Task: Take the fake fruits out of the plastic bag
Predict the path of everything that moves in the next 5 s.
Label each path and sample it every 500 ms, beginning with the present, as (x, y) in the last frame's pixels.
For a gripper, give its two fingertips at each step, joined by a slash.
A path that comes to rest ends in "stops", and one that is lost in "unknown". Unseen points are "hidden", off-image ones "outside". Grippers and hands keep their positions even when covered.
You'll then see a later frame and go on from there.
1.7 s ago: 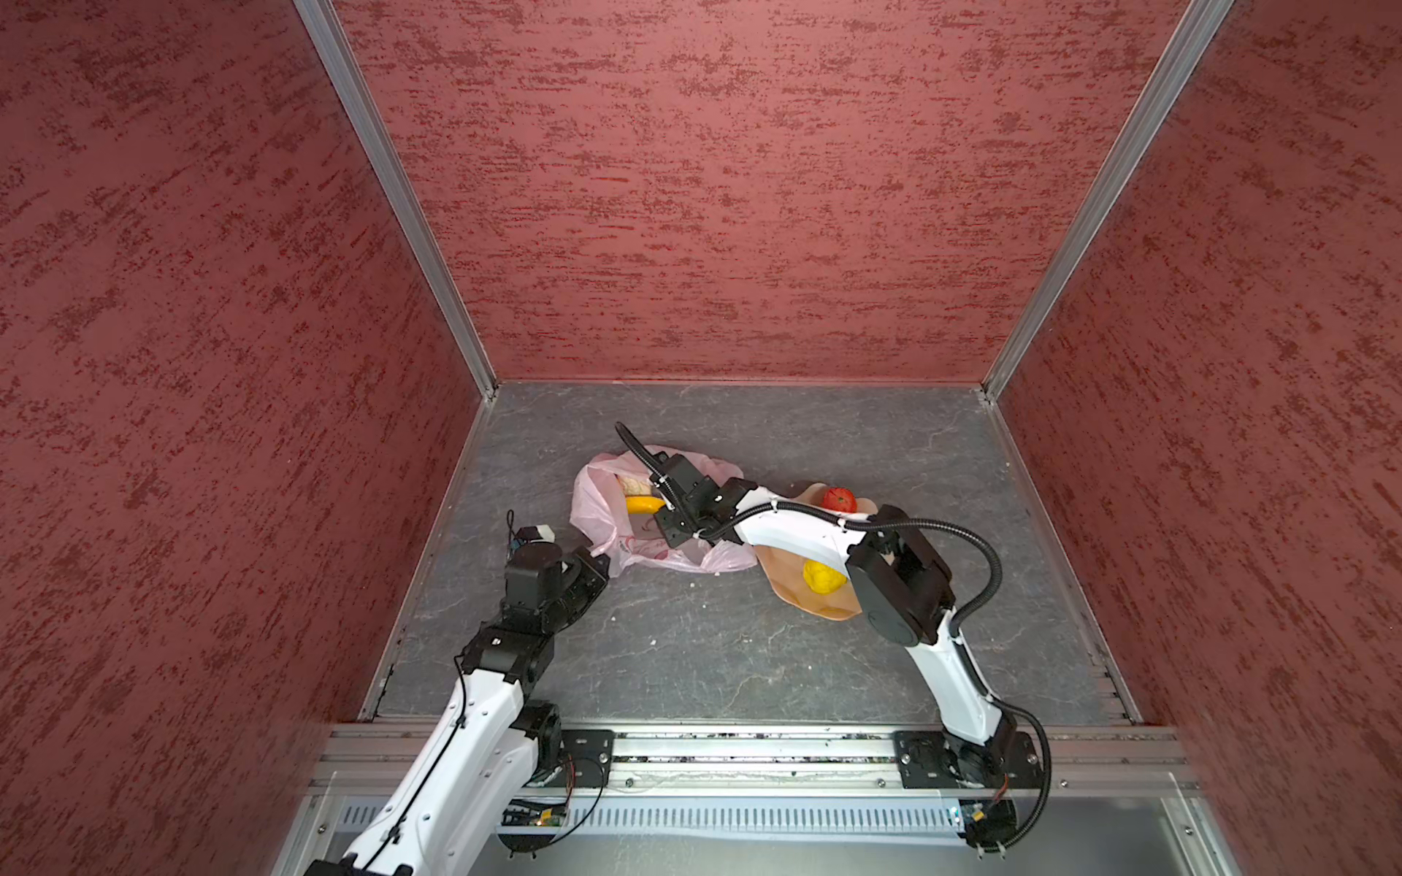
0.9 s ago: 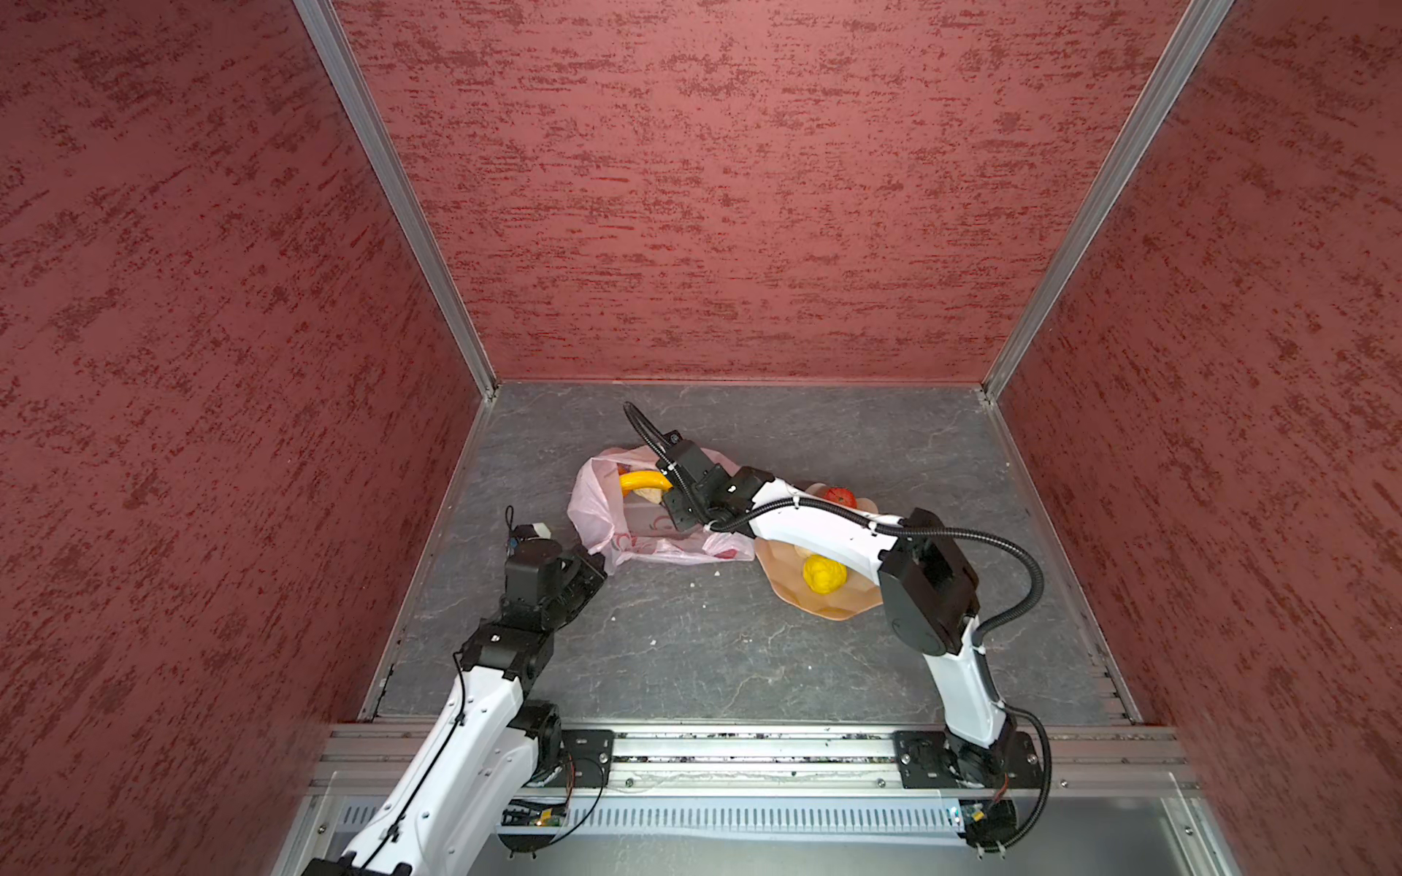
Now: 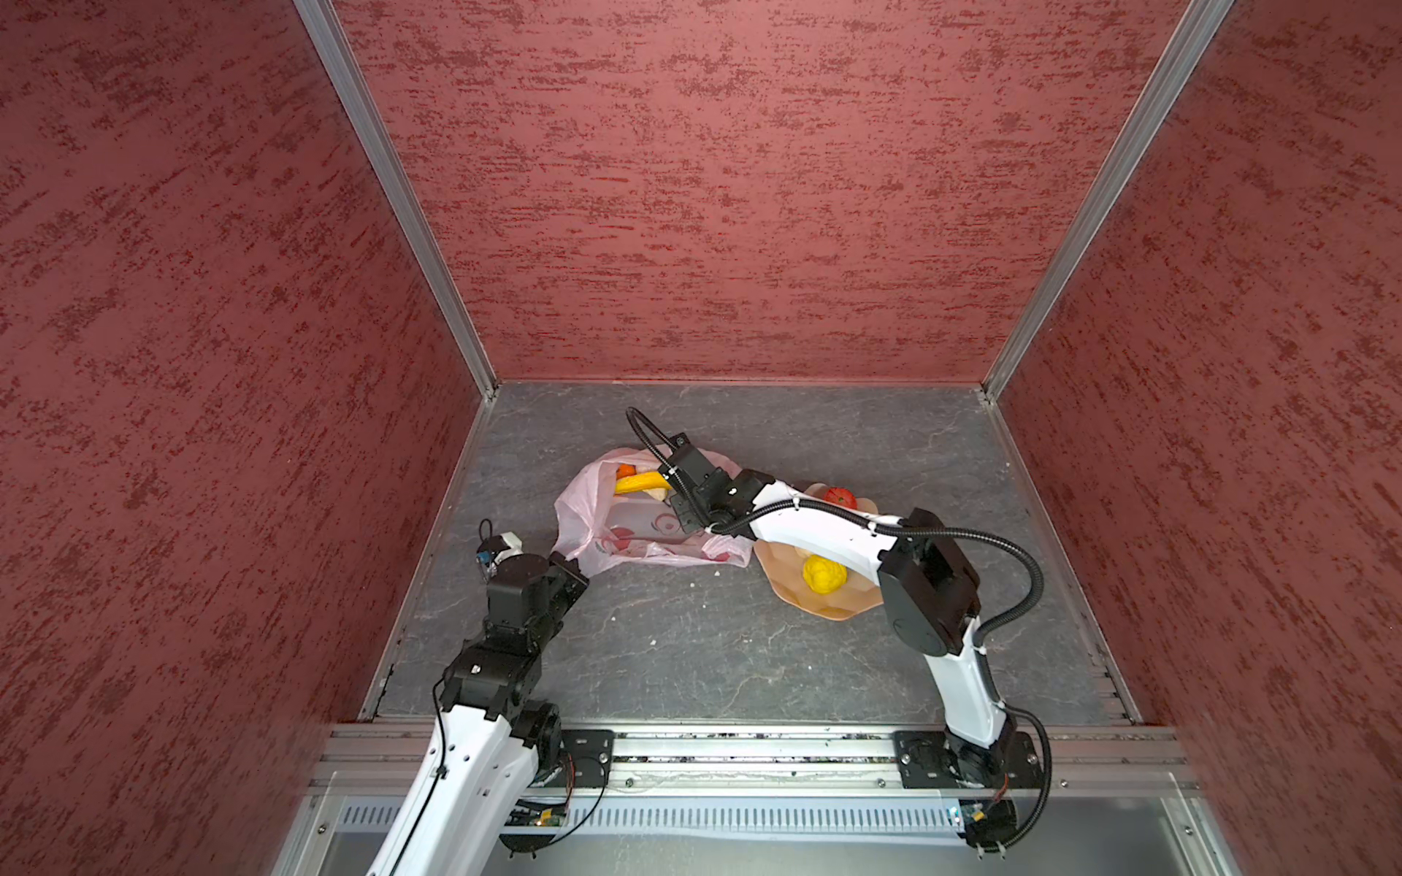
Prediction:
yellow banana: (653, 482) (650, 478) (648, 477) (648, 479) (647, 475) (646, 474) (642, 467) (622, 439) (605, 403) (706, 410) (797, 439)
pink plastic bag: (651, 510) (652, 511) (653, 512) (655, 510) (655, 510) (655, 512) (653, 514) (654, 515) (657, 526) (651, 533) (646, 539)
robot's left gripper: (573, 559)/(573, 558) (556, 556)/(557, 555) (573, 560)/(574, 559) (562, 534)/(563, 534) (553, 525)/(554, 525) (544, 521)/(545, 520) (547, 535)/(547, 534) (563, 548)/(564, 547) (562, 555)/(562, 554) (551, 559)/(552, 559) (539, 567)/(540, 566)
robot's right gripper: (690, 499)/(700, 493) (701, 504)/(711, 498) (688, 495)/(699, 489) (688, 497)/(698, 491) (686, 493)/(696, 486) (689, 495)/(700, 487) (686, 487)/(697, 479) (668, 457)/(679, 450) (651, 427)/(662, 420) (707, 415)/(720, 410) (834, 481)/(847, 482)

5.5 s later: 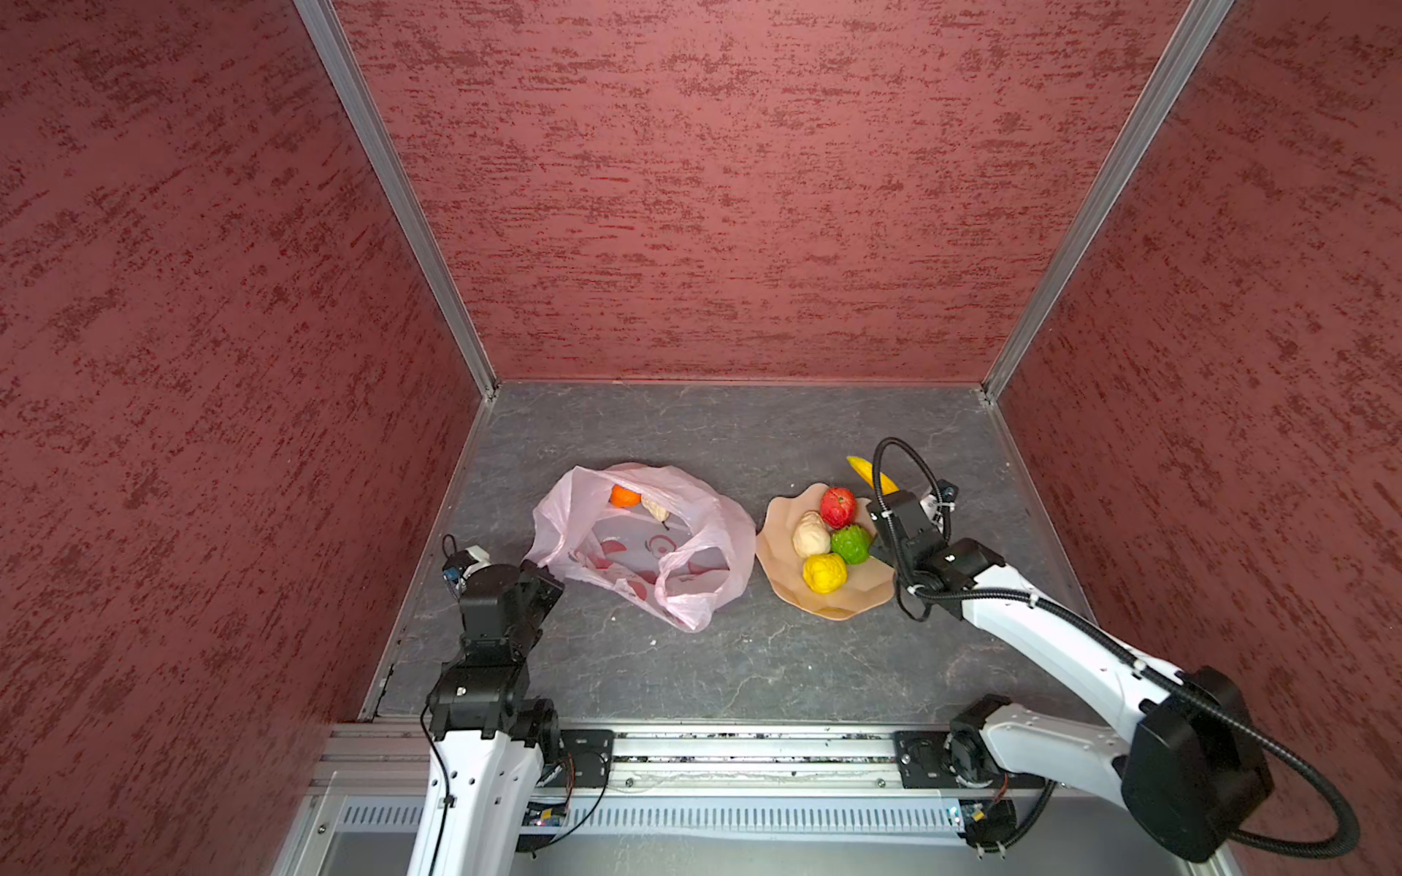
yellow banana: (876, 477) (871, 487) (870, 492) (867, 502) stops
robot's left gripper: (543, 567)/(543, 566) (544, 567)/(545, 566) (545, 567)/(545, 566) (546, 565)/(546, 564) (547, 564)/(548, 563) (551, 563)/(552, 563) (556, 566)/(557, 565) (570, 565)/(571, 565) (572, 571)/(573, 570) (570, 597)/(571, 597) (573, 604)/(574, 603)
robot's right gripper: (893, 534)/(905, 540) (882, 549)/(892, 557) (875, 549)/(885, 558) (870, 561)/(880, 570) (862, 558)/(879, 573) (833, 524)/(860, 543) (820, 507)/(847, 520) (638, 473)/(666, 468) (605, 533)/(627, 524) (633, 510)/(668, 501) (633, 490)/(673, 486)

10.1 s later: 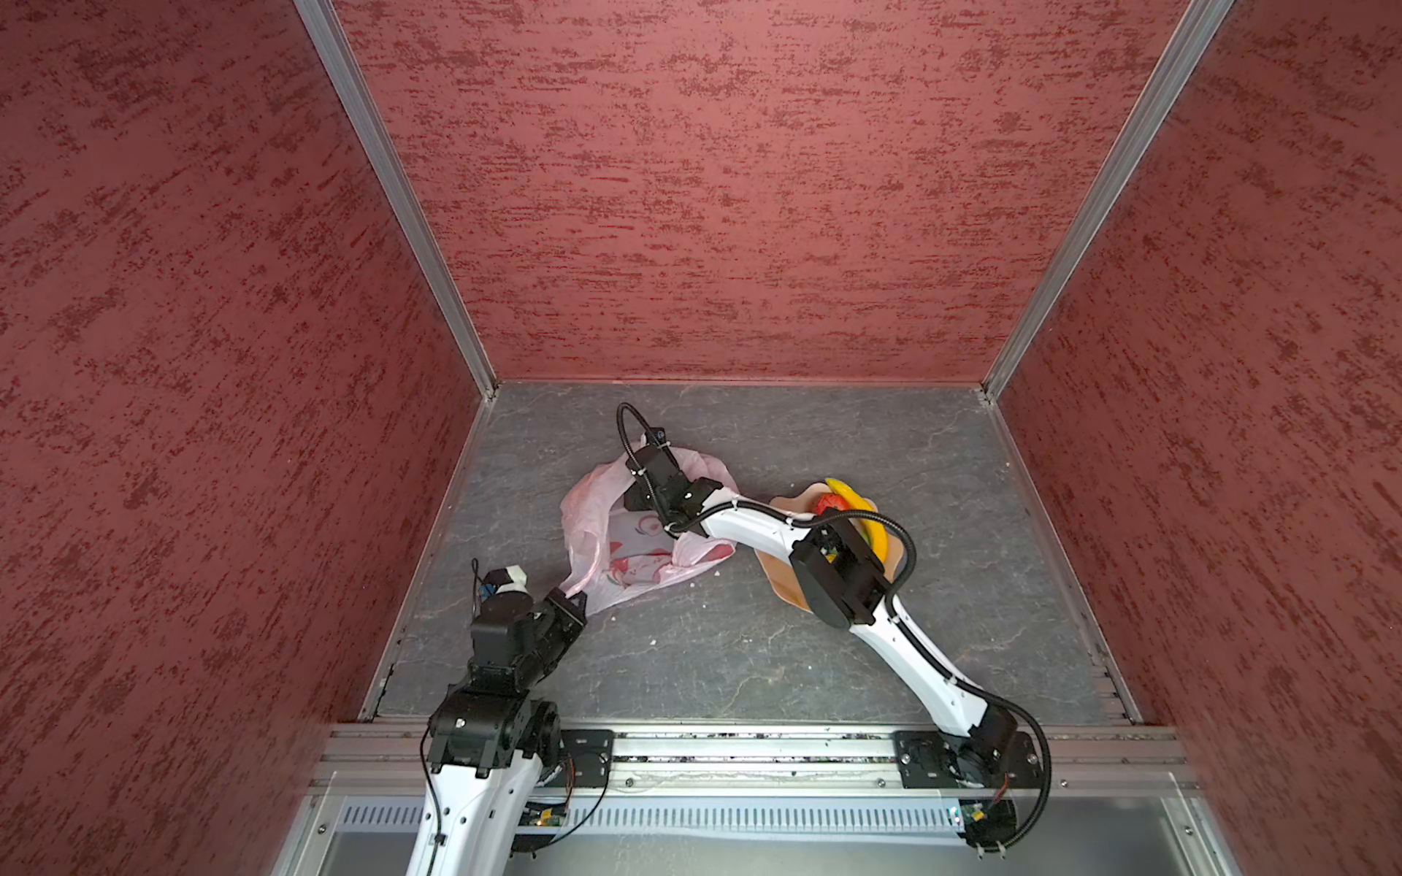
beige fake fruit: hidden (627, 484) (620, 484) (608, 459) (596, 435) (602, 420) (639, 417) (710, 449) (767, 507) (778, 527) hidden
robot's left gripper: (583, 595)/(584, 595) (584, 569)/(584, 569) (581, 550)/(581, 550) (580, 548)/(581, 547) (574, 554)/(575, 553) (562, 556)/(562, 556) stops
robot's right gripper: (628, 481)/(651, 479) (620, 492)/(644, 488) (617, 499)/(642, 493) (610, 499)/(634, 492) (593, 465)/(617, 455) (593, 431)/(617, 421) (619, 424)/(645, 416) (719, 453)/(746, 447) (761, 530)/(787, 530) (767, 547)/(793, 549) (770, 557)/(796, 559)

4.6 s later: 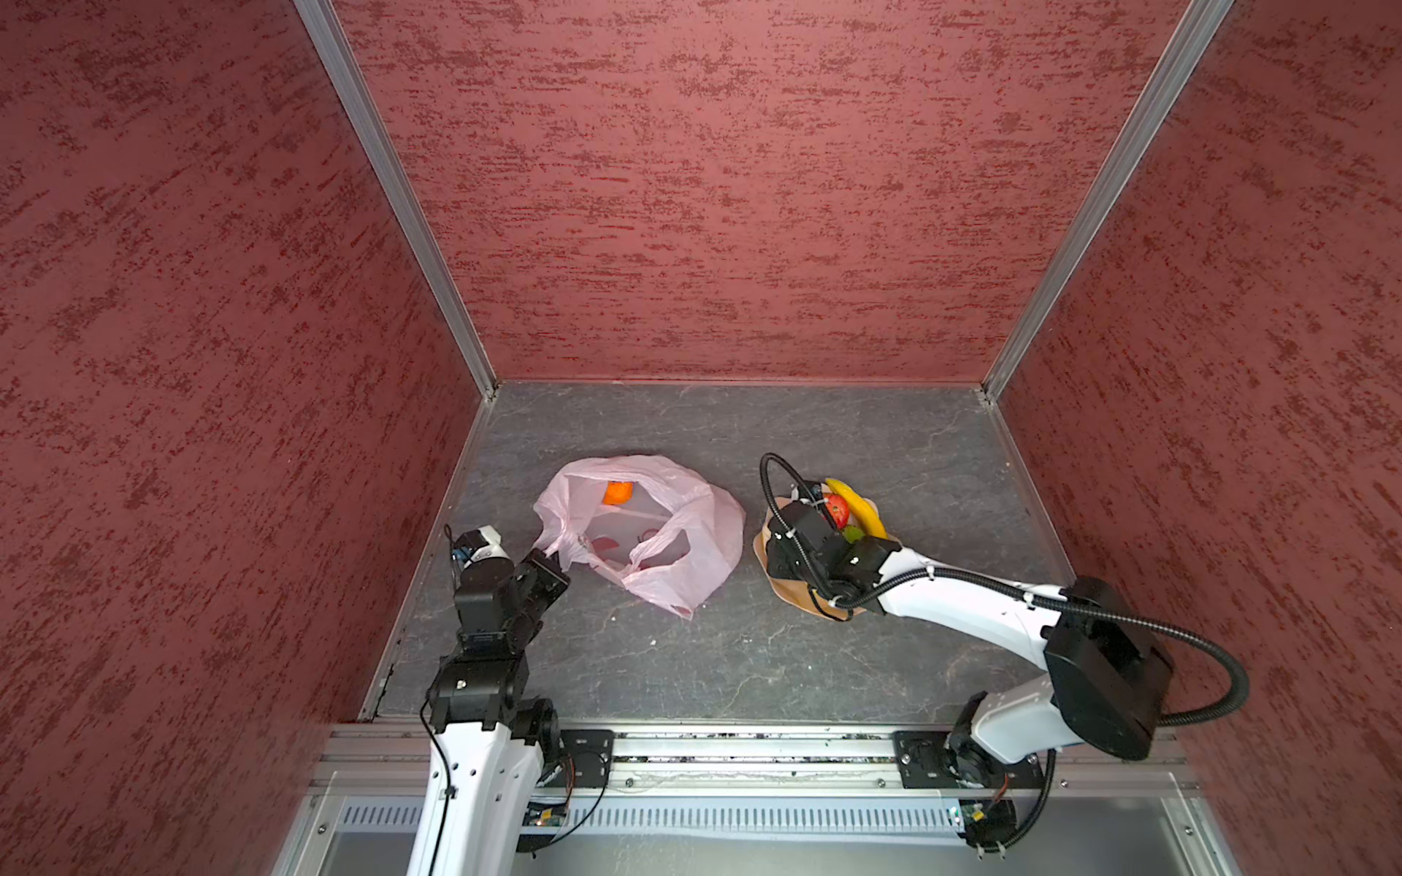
beige fake fruit: (778, 528) hidden hidden hidden (786, 563) (786, 563) (786, 563) hidden hidden hidden hidden
robot's left gripper: (553, 551)/(554, 550) (554, 551)/(554, 550) (554, 551)/(555, 550) (555, 550)/(556, 549) (557, 549)/(557, 549) (573, 545)/(573, 545) (574, 555)/(575, 554) (570, 593)/(579, 585) (571, 584)/(595, 562) (579, 546)/(580, 546) (570, 517)/(571, 517)
robot's right gripper: (767, 548)/(793, 550) (770, 557)/(796, 559) (767, 559)/(797, 562) (767, 560)/(803, 563) (763, 520)/(800, 523) (664, 466)/(695, 456) (607, 517)/(628, 506) (613, 548)/(631, 540) (612, 554)/(629, 547) (621, 567)/(638, 560) (638, 538)/(660, 534)

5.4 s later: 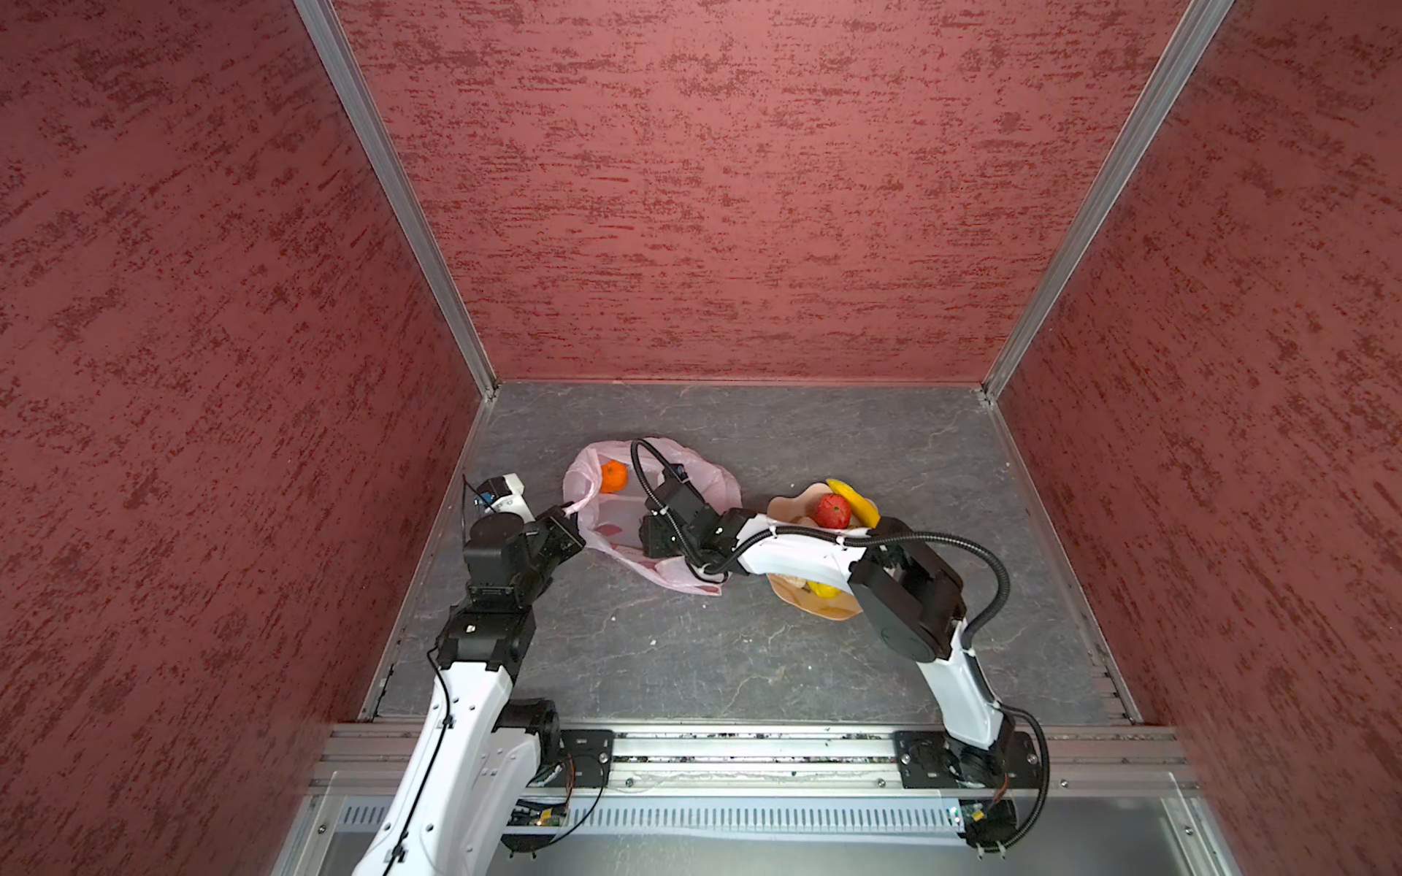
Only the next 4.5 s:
small orange fruit: (613, 475) (616, 484) (646, 508) (655, 519) hidden hidden hidden hidden hidden hidden
robot's left gripper: (572, 505)/(573, 504) (585, 476)/(585, 476) (586, 513)/(587, 513) (586, 558)/(587, 558) (588, 570)/(588, 570) stops
robot's right gripper: (641, 532)/(667, 529) (636, 527)/(662, 526) (645, 538)/(675, 537) (644, 532)/(680, 530) (634, 502)/(675, 501) (641, 509)/(683, 506) (639, 514)/(680, 509) stops

